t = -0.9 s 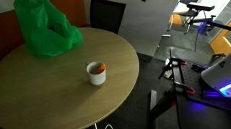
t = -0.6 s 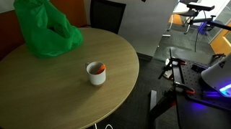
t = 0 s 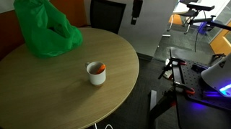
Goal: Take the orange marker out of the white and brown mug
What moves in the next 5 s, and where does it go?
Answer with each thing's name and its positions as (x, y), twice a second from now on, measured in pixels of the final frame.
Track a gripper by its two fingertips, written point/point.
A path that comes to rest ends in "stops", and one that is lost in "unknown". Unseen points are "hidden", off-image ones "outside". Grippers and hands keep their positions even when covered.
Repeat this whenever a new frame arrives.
orange marker: (97, 73) (97, 73) (97, 73) (97, 73) (97, 73) (97, 73) (97, 73) (97, 73) (97, 72) (95, 67) (96, 56)
gripper: (133, 15)/(133, 23) (118, 35)/(119, 45) (112, 42)/(113, 53) (112, 44)/(113, 55) (102, 62)/(103, 71) (94, 65)/(94, 72) (97, 65)/(97, 71) (99, 68)/(99, 73) (101, 68)/(102, 71) (99, 63)/(99, 66) (98, 45)/(98, 47)

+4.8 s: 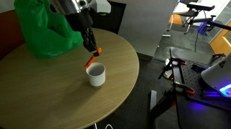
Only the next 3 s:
orange marker: (93, 58) (100, 52) (107, 46) (112, 47) (114, 52) (115, 54) (114, 55)
gripper: (96, 53)/(97, 56) (102, 38)/(102, 40) (110, 44)/(109, 46) (115, 45)/(114, 47) (116, 49)/(115, 52) (116, 46)/(111, 55) (116, 41)/(111, 50)

